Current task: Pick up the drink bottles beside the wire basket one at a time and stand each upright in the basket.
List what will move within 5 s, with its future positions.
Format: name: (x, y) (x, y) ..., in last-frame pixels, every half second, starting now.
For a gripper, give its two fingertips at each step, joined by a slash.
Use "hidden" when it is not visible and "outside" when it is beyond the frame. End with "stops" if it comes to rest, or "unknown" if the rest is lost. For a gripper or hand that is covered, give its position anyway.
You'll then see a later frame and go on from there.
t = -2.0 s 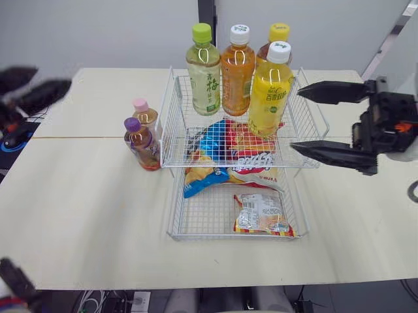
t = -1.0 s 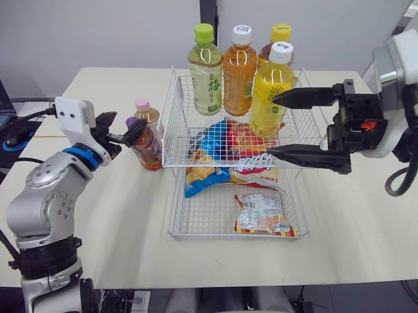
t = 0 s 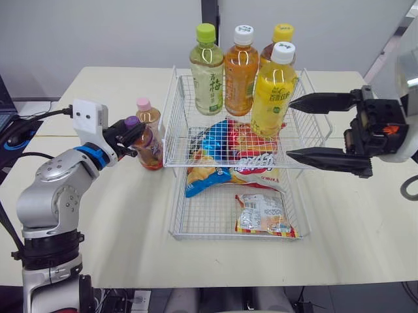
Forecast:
purple-capped iced tea bottle: (145, 143) (93, 71) (137, 16) (206, 61) (235, 90) (233, 93) stops
left gripper: (127, 120)/(146, 123) (67, 25)/(91, 39) outside (208, 9)/(220, 20) (239, 43)/(253, 61) (236, 25)/(253, 43) (185, 17)/(207, 31) (65, 48)/(99, 68) (82, 99)/(112, 113) (114, 96)/(144, 108) (123, 97)/(148, 105)
right gripper: (288, 105)/(286, 153) (307, 110)/(306, 158) (322, 115)/(321, 164) (318, 111)/(316, 158) (315, 110)/(310, 156) (312, 109)/(308, 156) (306, 109)/(302, 157) (293, 111)/(290, 160) (250, 97)/(244, 149) (231, 90)/(223, 140) (230, 89)/(222, 138)

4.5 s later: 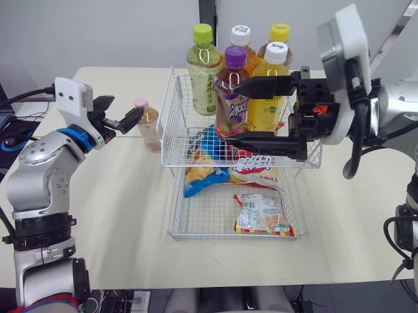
pink-capped peach drink bottle: (148, 125) (148, 125) (148, 125) (146, 124) (131, 110) (90, 60) (123, 33) (176, 51) (192, 83) (193, 89) (192, 90)
left gripper: (114, 96)/(144, 108) (123, 97)/(148, 105) (132, 97)/(152, 102) (134, 96)/(153, 100) (115, 78)/(136, 83) (67, 9)/(92, 19) outside (174, 6)/(188, 9) (197, 31)/(212, 47) (201, 30)/(216, 50) (166, 0)/(185, 16)
right gripper: (231, 90)/(223, 140) (230, 89)/(222, 138) (228, 88)/(220, 136) (230, 87)/(221, 135) (235, 85)/(224, 132) (280, 83)/(270, 132) (282, 88)/(274, 133) (293, 90)/(283, 135) (302, 89)/(289, 134) stops

